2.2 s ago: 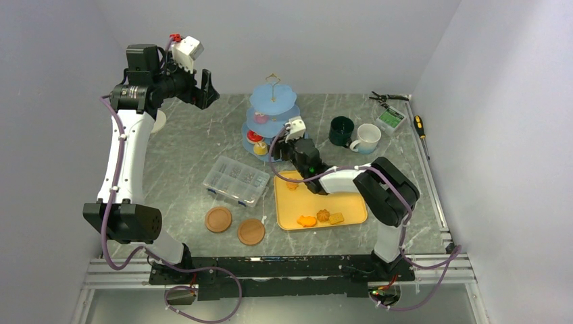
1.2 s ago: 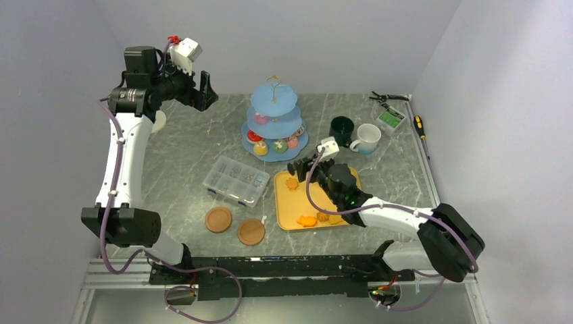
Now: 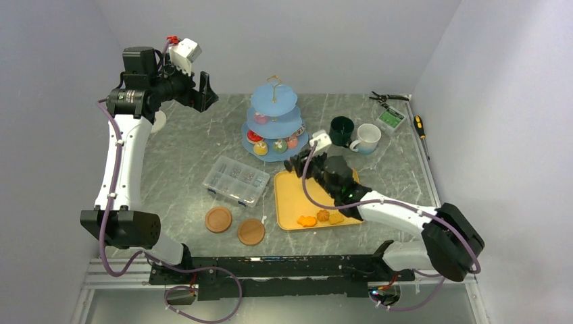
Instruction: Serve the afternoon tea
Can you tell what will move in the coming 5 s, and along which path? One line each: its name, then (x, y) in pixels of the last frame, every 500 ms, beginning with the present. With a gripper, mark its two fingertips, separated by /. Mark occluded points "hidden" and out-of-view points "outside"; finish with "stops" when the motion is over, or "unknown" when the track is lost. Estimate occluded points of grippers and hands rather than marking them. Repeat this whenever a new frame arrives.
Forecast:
flower-shaped orange cookie: (291, 166) hidden hidden hidden (277, 129) stops
black serving tongs: (296, 165) (288, 131) (283, 130) (292, 136) (309, 149) (328, 178) (325, 184) (326, 182) (319, 158) (302, 120) (299, 119)
robot's left gripper: (196, 84)/(218, 97) (196, 85)/(218, 97) (196, 85)/(218, 97) (196, 86)/(218, 98) (193, 93)/(215, 104) (188, 104)/(211, 114) (188, 104)/(212, 113) stops
robot's right gripper: (291, 157)/(300, 152) (282, 123)/(292, 119) (276, 122)/(285, 118) (275, 121)/(289, 115) (305, 138)/(321, 133) (326, 171)/(342, 168) (322, 175)/(339, 173) (322, 173)/(334, 171) (314, 137)/(325, 134) (297, 108)/(308, 105) (291, 106)/(301, 103)

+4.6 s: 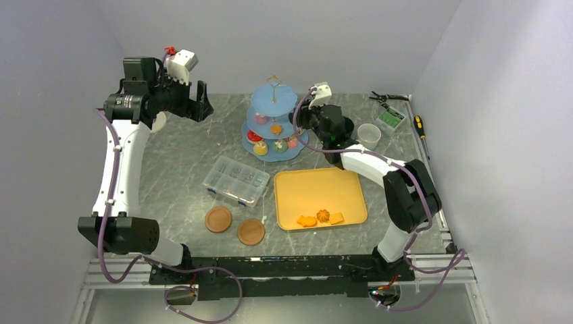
black serving tongs: (300, 117) (299, 119) (301, 124) (313, 149) (314, 196) (325, 204) (322, 207) (317, 210) (312, 212) (306, 215) (305, 212)
robot's right gripper: (295, 109)/(306, 106) (290, 105)/(301, 103) (296, 114)/(311, 110) (310, 145)/(325, 140) (310, 192)/(325, 187) (321, 196)/(336, 194) (316, 201)/(331, 197) (317, 200)/(332, 197) (305, 206)/(320, 200) (300, 210)/(314, 203) (301, 208)/(310, 204)

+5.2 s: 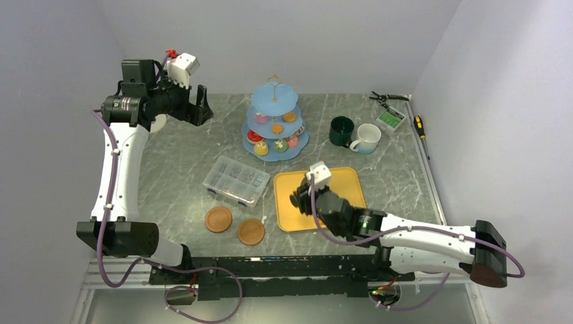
black serving tongs: (302, 198) (264, 110) (260, 104) (262, 103) (267, 109) (286, 146) (305, 183) (318, 209) (317, 211) (313, 213) (309, 214)
robot's right gripper: (295, 190)/(305, 185) (259, 101)/(269, 96) (252, 97)/(261, 91) (256, 91)/(266, 86) (257, 99)/(271, 91) (289, 147)/(304, 138) (308, 192)/(322, 185) (314, 201)/(329, 196) (315, 204)/(329, 199) (307, 207)/(322, 202) (303, 204)/(318, 199)

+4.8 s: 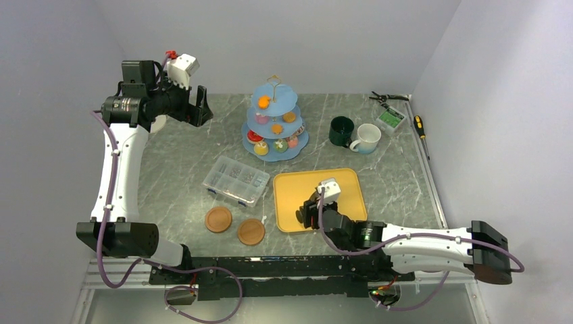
black serving tongs: (308, 214) (312, 216) (312, 217) (310, 174) (308, 129) (305, 100) (298, 98) (290, 96) (322, 144) (329, 182) (334, 204)
robot's right gripper: (301, 206)/(315, 201) (307, 209)/(322, 204) (307, 211)/(321, 206) (308, 204)/(320, 200) (309, 139)/(322, 136) (296, 78)/(309, 75) (281, 83)/(295, 77) (283, 86)/(298, 80) (320, 131)/(335, 127) (325, 180)/(340, 179) (333, 197)/(349, 198)

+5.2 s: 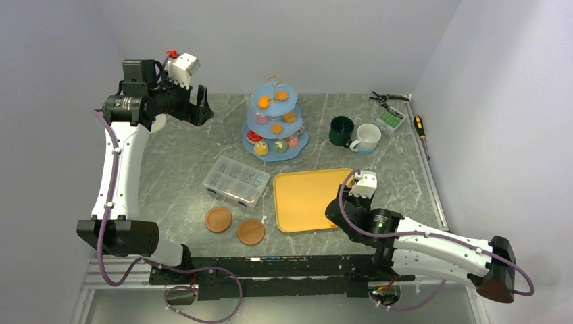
black serving tongs: (336, 209) (335, 211) (326, 209) (318, 209) (314, 217) (315, 191) (292, 113) (283, 94) (281, 95) (296, 104) (312, 143)
robot's right gripper: (340, 196)/(355, 198) (339, 199)/(354, 203) (323, 198)/(338, 200) (315, 199)/(331, 200) (316, 202)/(326, 203) (315, 182)/(324, 181) (291, 89)/(301, 88) (275, 86)/(284, 84) (274, 86)/(289, 83) (285, 82)/(298, 80) (317, 154)/(326, 157)

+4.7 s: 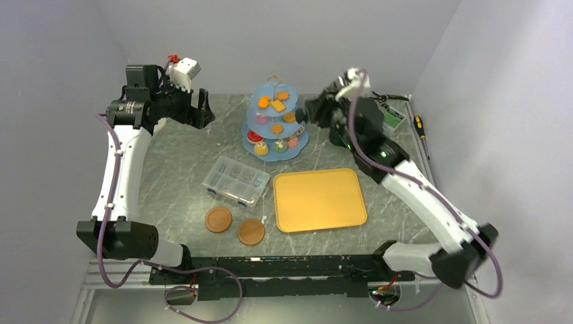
black serving tongs: (312, 112) (312, 173) (312, 196) (311, 196) (309, 195) (307, 193) (306, 192) (306, 192) (306, 192) (309, 191) (324, 189)
yellow tray: (320, 200) (320, 200) (320, 200) (320, 200) (320, 200) (320, 200) (320, 200) (320, 200) (320, 200) (322, 200) (338, 199)
round wooden coaster: (251, 232) (251, 232) (251, 232) (251, 232) (251, 232) (251, 232) (251, 232) (251, 232) (251, 232) (261, 220) (277, 209)
robot's left gripper: (192, 107)/(215, 117) (190, 105)/(213, 116) (191, 109)/(213, 120) (192, 111)/(214, 122) (192, 111)/(214, 122) (196, 120)/(217, 132) (202, 143)/(219, 156) (206, 163)/(218, 178) (206, 176)/(216, 193) (207, 192)/(212, 211) (214, 199)/(215, 216)
robot's right gripper: (307, 102)/(318, 101) (314, 175)/(322, 181) (311, 188)/(317, 198) (310, 185)/(319, 202) (303, 173)/(317, 193) (284, 167)/(306, 163) (263, 186)/(279, 175) (247, 222)/(260, 205) (252, 228)/(258, 218) (264, 206)/(271, 200) (284, 199)/(291, 194)

